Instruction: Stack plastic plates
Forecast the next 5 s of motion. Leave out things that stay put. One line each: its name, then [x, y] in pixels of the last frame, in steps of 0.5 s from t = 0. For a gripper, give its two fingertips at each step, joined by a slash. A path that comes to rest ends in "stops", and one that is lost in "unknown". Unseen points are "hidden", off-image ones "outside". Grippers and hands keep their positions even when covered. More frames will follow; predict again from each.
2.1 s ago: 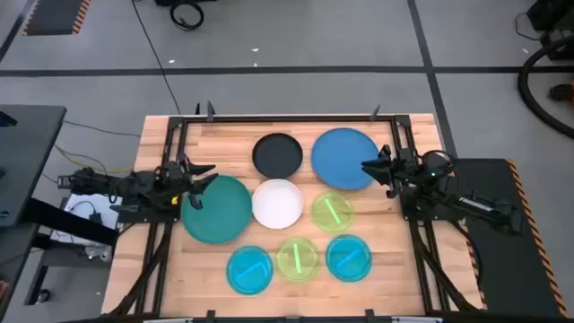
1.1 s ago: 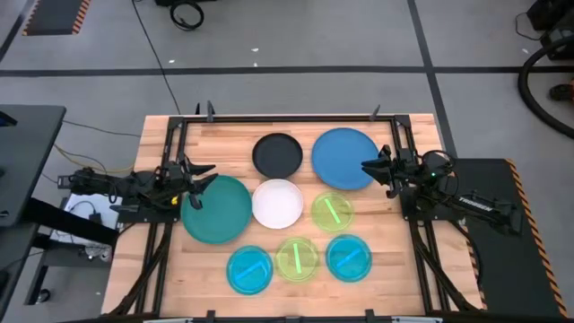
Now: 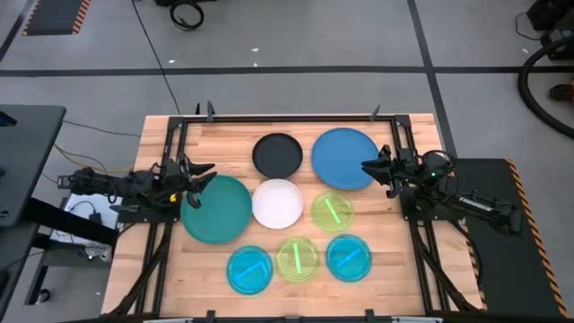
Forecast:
large teal plate: [216, 209] [216, 209] [216, 209] [216, 209] [216, 209] [216, 209] [218, 206] [225, 193] [232, 180] [257, 171] [294, 164]
robot's left gripper: [215, 164]/[217, 172] [217, 169]/[217, 176] [234, 189]/[234, 196] [238, 214]/[240, 221] [241, 234]/[243, 242] [239, 233]/[243, 240] [236, 229]/[241, 235] [237, 232]/[238, 232] [240, 216]/[240, 217] [268, 200]/[268, 201] [292, 184]/[292, 185]
robot's right gripper: [362, 168]/[361, 164] [370, 156]/[369, 152] [361, 164]/[359, 161] [345, 177]/[345, 173] [337, 185]/[338, 180] [326, 199]/[327, 193] [320, 206]/[321, 200] [319, 209]/[320, 204] [319, 210]/[320, 204] [328, 209]/[329, 203] [337, 195]/[338, 190]

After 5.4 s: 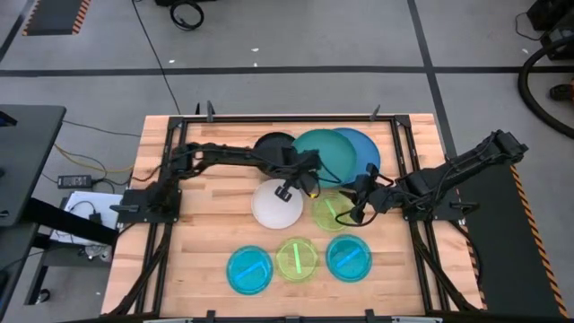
large teal plate: [323, 158] [331, 158] [340, 158] [346, 158] stops
black plate: [277, 155] [277, 155] [277, 155] [277, 155] [277, 155] [279, 153] [285, 149] [305, 147] [325, 144] [346, 160] [346, 159]
robot's left gripper: [305, 182]/[305, 182] [325, 177]/[325, 178] [325, 176]/[323, 180] [311, 180]/[308, 187] [298, 173]/[298, 179] [295, 169]/[296, 175] [289, 169]/[289, 170] [298, 163]/[298, 163] [320, 169]/[320, 170] [328, 179]/[328, 179] [330, 174]/[326, 180]

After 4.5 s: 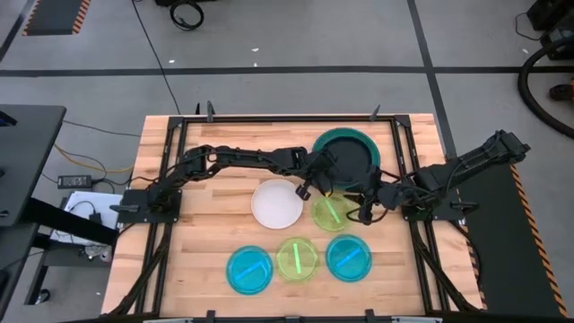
robot's left gripper: [328, 179]/[328, 179] [330, 174]/[326, 180] [309, 185]/[307, 193] [284, 203]/[283, 212] [270, 219]/[269, 228] [263, 235]/[261, 243] [260, 242]/[258, 251] [262, 239]/[259, 247] [263, 237]/[259, 245] [261, 228]/[258, 236] [265, 221]/[260, 228]
robot's right gripper: [345, 196]/[346, 191] [344, 196]/[346, 191] [344, 198]/[346, 192] [338, 200]/[339, 195] [329, 205]/[329, 199] [323, 205]/[323, 199] [320, 208]/[321, 202] [319, 207]/[319, 201] [319, 208]/[319, 202] [320, 208]/[320, 202] [321, 219]/[321, 213]

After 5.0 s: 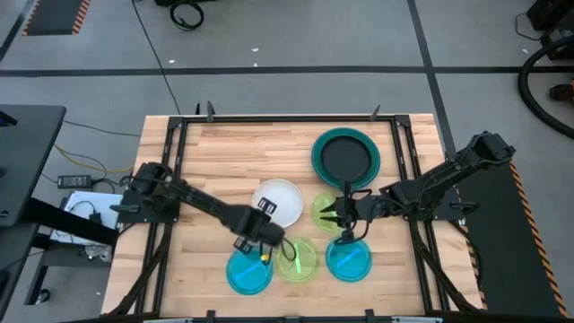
white plate: [277, 204] [277, 204] [278, 203] [282, 199] [291, 193] [300, 185] [308, 176] [316, 168] [329, 162] [341, 157] [351, 154]
robot's left gripper: [265, 221]/[260, 228] [266, 218]/[262, 225] [265, 221]/[263, 224] [264, 222]/[264, 222] [275, 216]/[275, 216] [287, 199]/[287, 199] [289, 194]/[289, 194] [301, 185]/[301, 185] [313, 179]/[313, 179] [320, 176]/[320, 176] [334, 172]/[334, 172]
robot's right gripper: [321, 219]/[321, 213] [324, 225]/[324, 219] [325, 225]/[325, 219] [324, 224]/[324, 218] [324, 223]/[324, 217] [324, 223]/[324, 217] [324, 211]/[325, 205] [338, 205]/[339, 199] [347, 205]/[349, 200] [349, 201]/[351, 196] [349, 201]/[351, 195]

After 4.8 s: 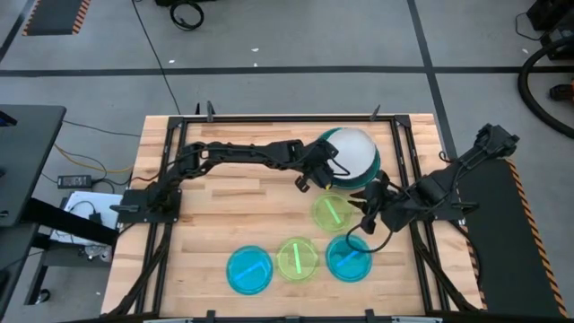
robot's left gripper: [330, 172]/[330, 172] [335, 174]/[334, 175] [333, 175]/[333, 175] [331, 169]/[328, 175] [313, 179]/[311, 185] [283, 205]/[282, 212] [277, 226]/[276, 234] stops
robot's right gripper: [349, 202]/[351, 196] [349, 200]/[351, 194] [349, 200]/[351, 195] [349, 201]/[351, 195] [350, 201]/[352, 195] [351, 191]/[353, 185] [346, 183]/[348, 178] [347, 159]/[350, 155] [357, 151]/[361, 149] stops

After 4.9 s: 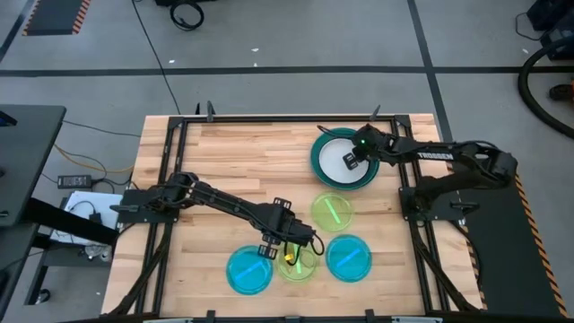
robot's left gripper: [278, 225]/[276, 233] [279, 227]/[277, 235] [280, 229]/[277, 237] [279, 229]/[277, 237] [288, 222]/[285, 229] [293, 213]/[291, 219] [291, 217]/[290, 221] [294, 220]/[293, 223] [295, 215]/[294, 219] stops
robot's right gripper: [354, 150]/[358, 148] [347, 163]/[350, 160] [344, 165]/[347, 162] [344, 163]/[346, 160] [357, 156]/[360, 153] [355, 160]/[359, 157] [348, 166]/[352, 162] [341, 175]/[346, 167] [337, 175]/[342, 166] [338, 167]/[342, 157] [341, 157]/[346, 148]

